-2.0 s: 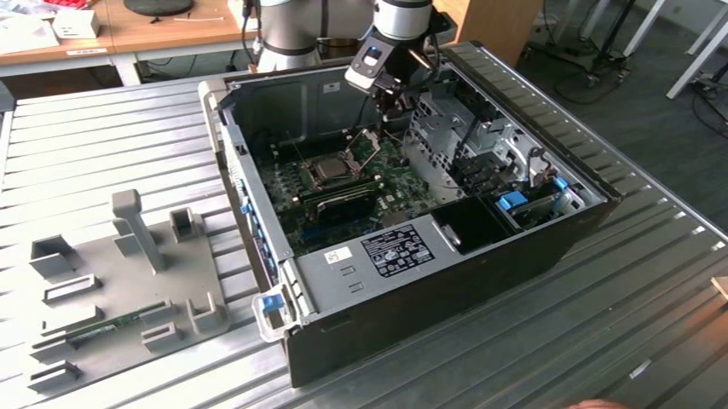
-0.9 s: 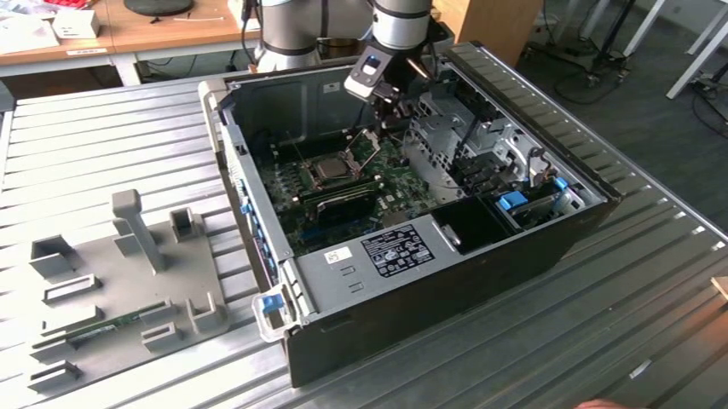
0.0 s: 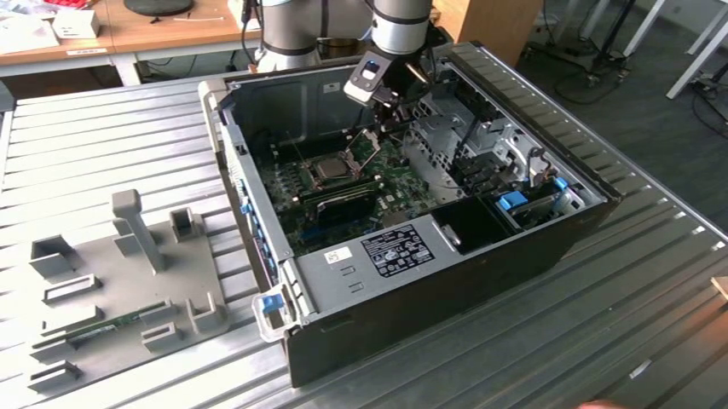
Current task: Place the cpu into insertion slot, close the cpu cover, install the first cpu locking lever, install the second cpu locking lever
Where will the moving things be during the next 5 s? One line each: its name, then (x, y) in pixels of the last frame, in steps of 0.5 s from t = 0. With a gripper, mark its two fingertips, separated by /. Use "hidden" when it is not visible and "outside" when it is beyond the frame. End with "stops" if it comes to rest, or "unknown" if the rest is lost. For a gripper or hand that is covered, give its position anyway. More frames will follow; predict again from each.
metal cpu cover: (362, 151) (361, 150) (358, 152) (351, 156) (344, 161) (338, 166) (331, 170) stops
gripper: (382, 136)/(382, 136) (382, 136)/(382, 136) (378, 138)/(378, 137) (371, 139)/(371, 139) (363, 142)/(363, 141) (358, 143)/(358, 143) stops

